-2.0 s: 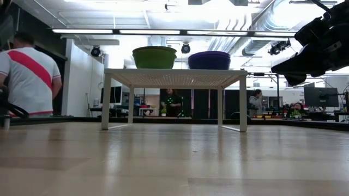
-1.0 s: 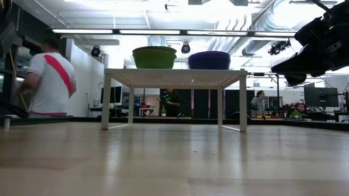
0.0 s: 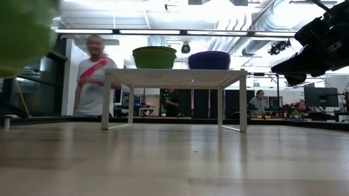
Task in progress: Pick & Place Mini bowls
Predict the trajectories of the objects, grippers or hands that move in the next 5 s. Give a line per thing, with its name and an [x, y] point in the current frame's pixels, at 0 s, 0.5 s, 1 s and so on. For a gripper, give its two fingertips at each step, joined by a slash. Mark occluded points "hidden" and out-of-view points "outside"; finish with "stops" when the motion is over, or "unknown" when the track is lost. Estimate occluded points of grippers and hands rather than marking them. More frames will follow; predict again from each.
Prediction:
green mini bowl: [12, 32] [63, 23] [114, 14] [148, 22] [150, 35] [150, 38] [153, 46] [154, 53] [155, 55] stops
robot's left gripper: outside [75, 28]/[75, 28] [121, 25]/[121, 25] [145, 33]/[145, 32] [146, 44]/[146, 44] [147, 47]/[147, 47] [149, 55]/[149, 55] [150, 55]/[151, 54] [149, 55]/[150, 54] stops

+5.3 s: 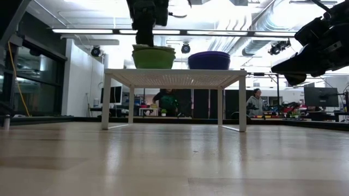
robot's left gripper: [149, 53]/[150, 48] [152, 39]/[152, 35] [156, 34]/[156, 34] [162, 21]/[162, 21] [152, 24]/[152, 24] [145, 39]/[145, 39] [144, 47]/[144, 47] [140, 28]/[140, 28] outside [90, 19]/[90, 19] [81, 28]/[81, 28]

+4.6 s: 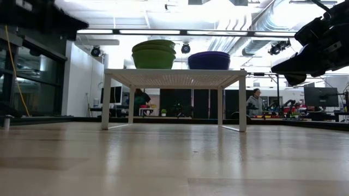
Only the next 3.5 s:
robot's left gripper: [88, 23]/[88, 23] [81, 30]/[81, 30] [86, 38]/[86, 38] [82, 46]/[82, 46] stops

